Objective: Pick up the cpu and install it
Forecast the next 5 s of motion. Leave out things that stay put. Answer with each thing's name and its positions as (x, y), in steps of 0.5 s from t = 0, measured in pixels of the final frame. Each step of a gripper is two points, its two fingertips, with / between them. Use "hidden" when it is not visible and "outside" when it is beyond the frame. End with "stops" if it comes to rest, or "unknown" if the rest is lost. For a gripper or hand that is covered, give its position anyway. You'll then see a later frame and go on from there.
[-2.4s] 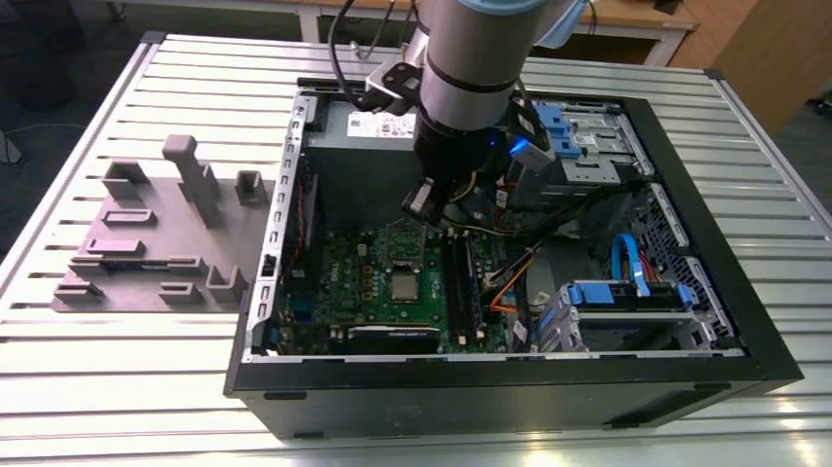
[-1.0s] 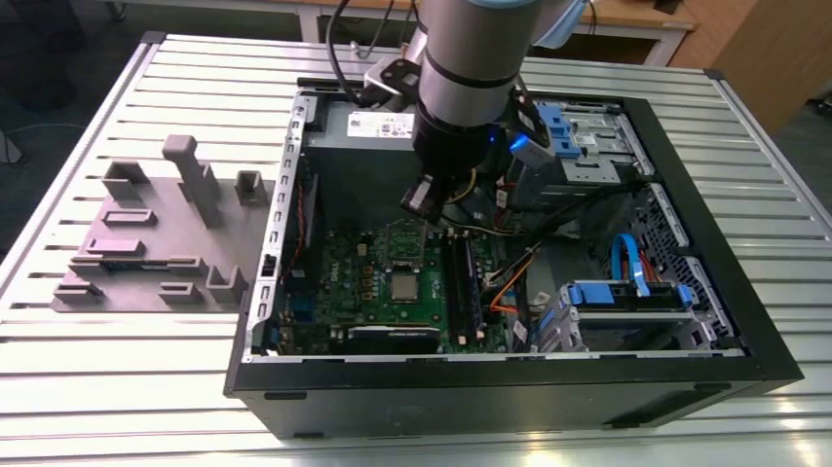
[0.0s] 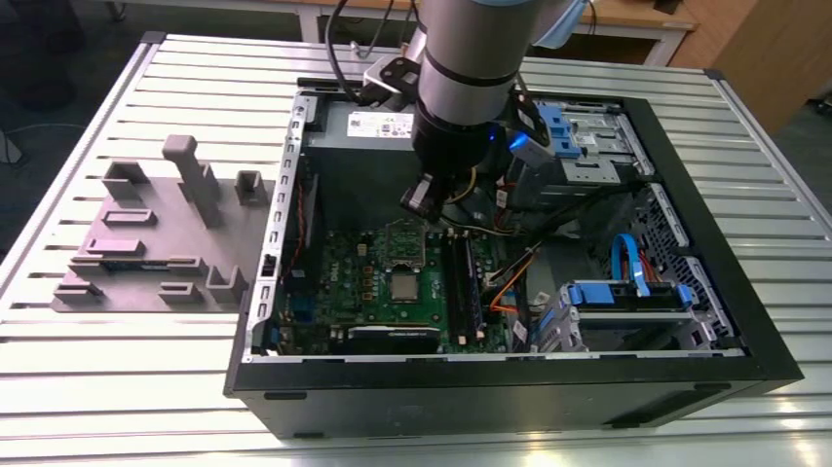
metal CPU socket load plate: (404, 244) (404, 245) (404, 247) (404, 248) (404, 252) (404, 261) (404, 284) stops
gripper: (433, 219)/(433, 219) (433, 222)/(433, 222) (432, 226)/(432, 226) (431, 232)/(431, 232) (431, 239)/(431, 239) (430, 243)/(430, 243) (429, 247)/(429, 247) (422, 247)/(421, 247) (417, 252)/(417, 252) stops

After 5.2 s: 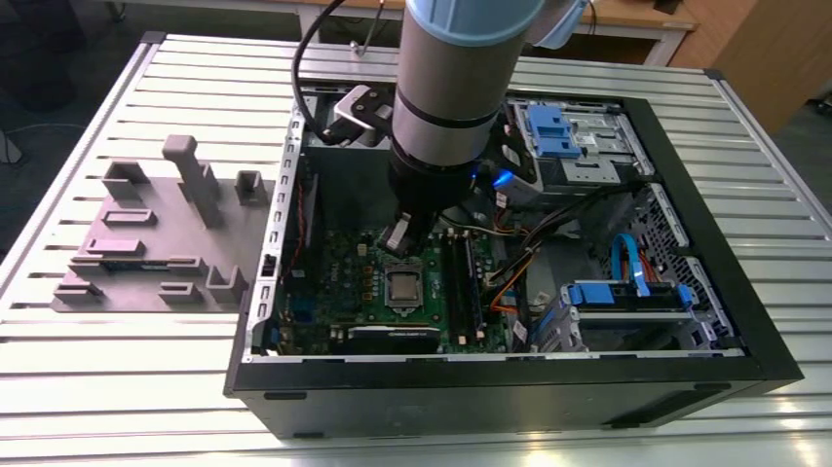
gripper: (417, 253)/(416, 253) (419, 253)/(419, 253) (431, 253)/(431, 253) (443, 251)/(443, 251) (443, 245)/(443, 245) (447, 242)/(447, 242) (449, 236)/(449, 236) (448, 229)/(448, 229) (447, 230)/(447, 230) (443, 230)/(443, 230) (440, 230)/(440, 231)

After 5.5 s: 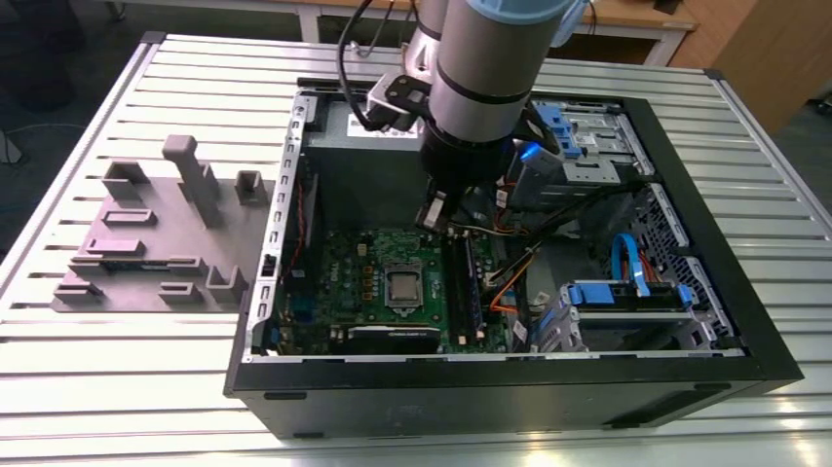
gripper: (439, 234)/(439, 234) (438, 239)/(438, 239) (438, 244)/(437, 244) (438, 248)/(437, 248) (437, 249)/(437, 250) (437, 250)/(437, 250) (438, 255)/(438, 255) (437, 257)/(437, 257) (437, 260)/(437, 260) (436, 263)/(436, 264) (436, 267)/(436, 267)

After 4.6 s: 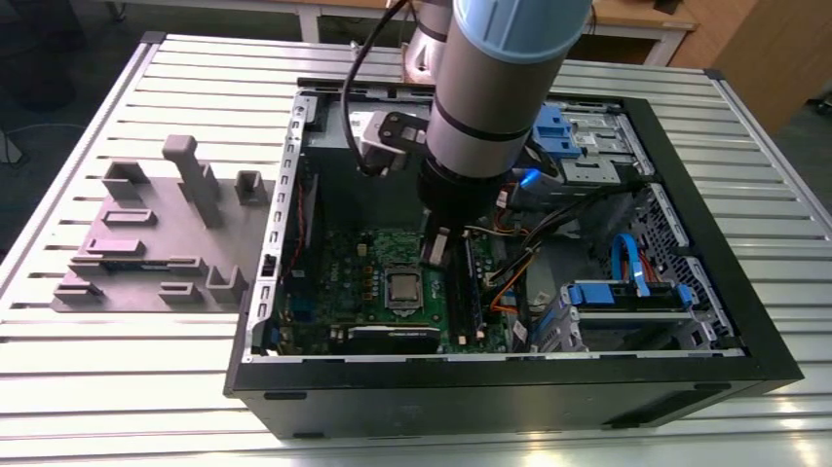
gripper: (436, 264)/(436, 264) (436, 267)/(436, 268) (436, 270)/(435, 270) (435, 274)/(435, 274) (435, 278)/(435, 278) (435, 282)/(435, 282) (435, 284)/(435, 284) stops

